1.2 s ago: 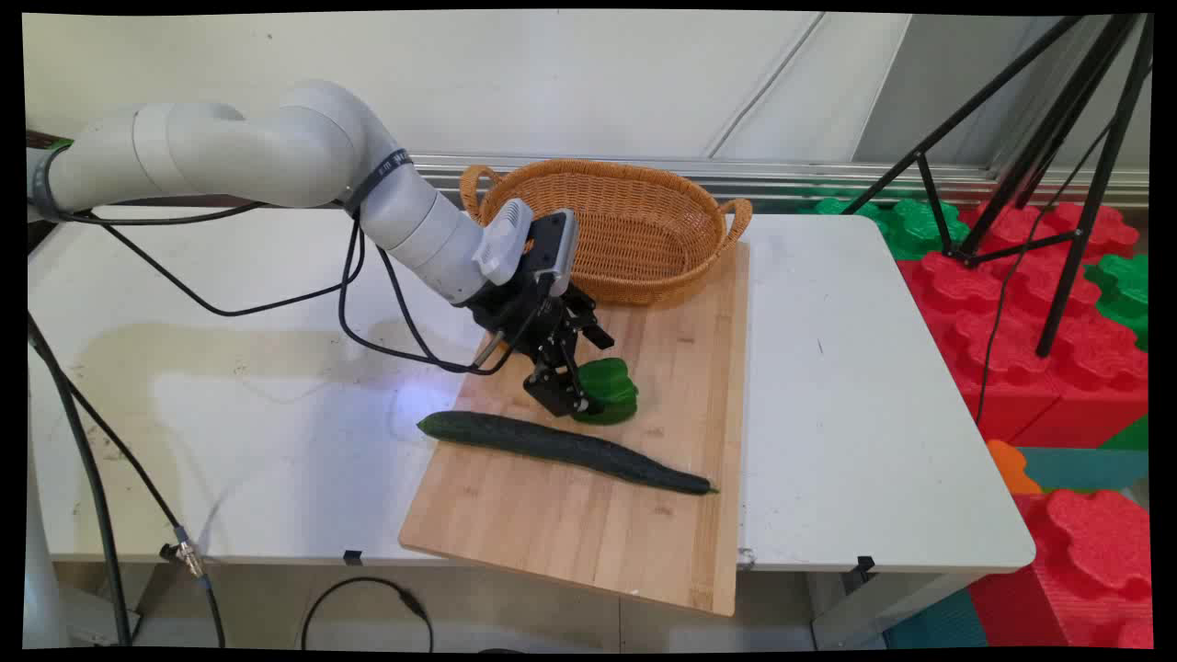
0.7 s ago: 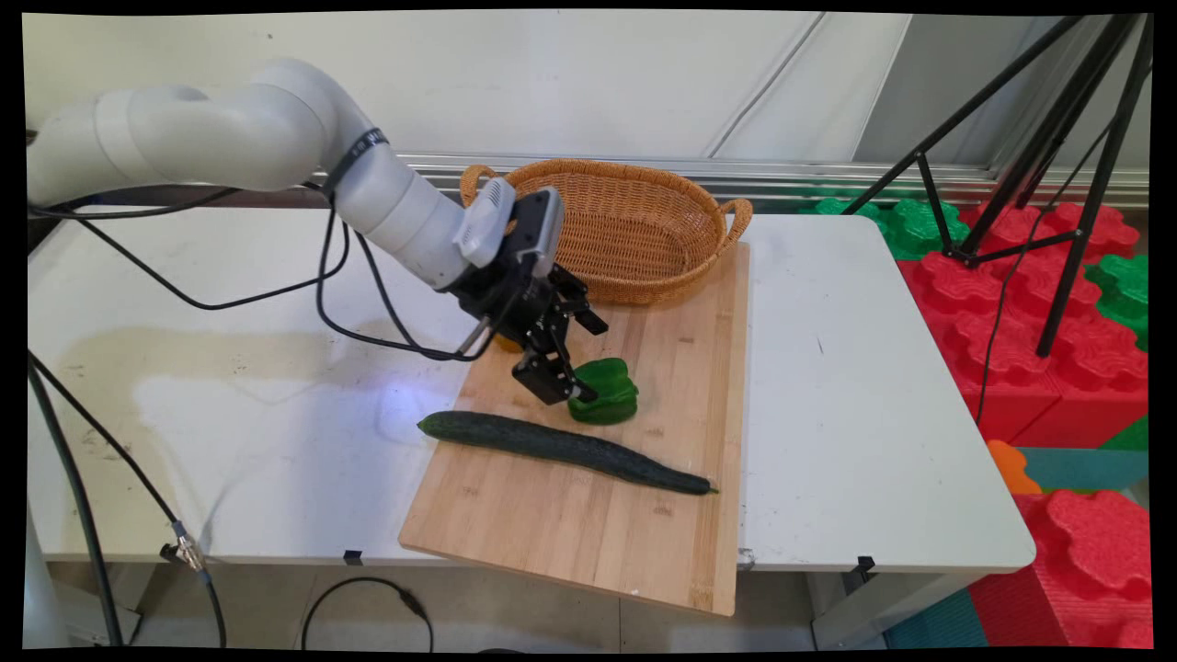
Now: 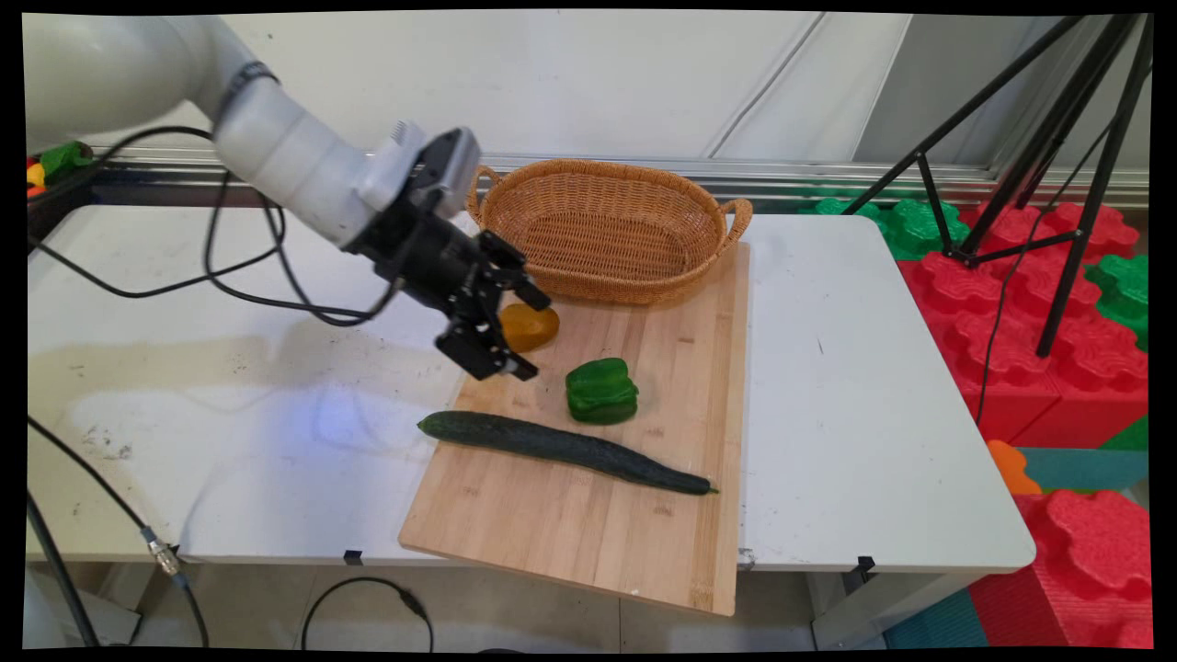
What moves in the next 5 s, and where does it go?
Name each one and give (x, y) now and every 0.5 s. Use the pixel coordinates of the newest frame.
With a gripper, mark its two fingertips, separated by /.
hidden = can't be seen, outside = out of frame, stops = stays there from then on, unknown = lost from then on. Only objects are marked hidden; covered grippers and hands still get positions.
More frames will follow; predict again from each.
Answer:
long dark green cucumber: (563, 447) (563, 447) (563, 447) (563, 447) (563, 447) (562, 449) (559, 452) (552, 425) (554, 334) (559, 246) (575, 201)
black two-finger gripper: (532, 373)/(546, 303) (466, 380)/(486, 309) (443, 419)/(463, 348) (452, 450)/(471, 381) (470, 462)/(485, 395) (478, 455)/(489, 411) (474, 447)/(485, 414) (457, 423)/(470, 390) (456, 341)/(466, 309) (461, 261)/(468, 230) (488, 217)/(493, 186)

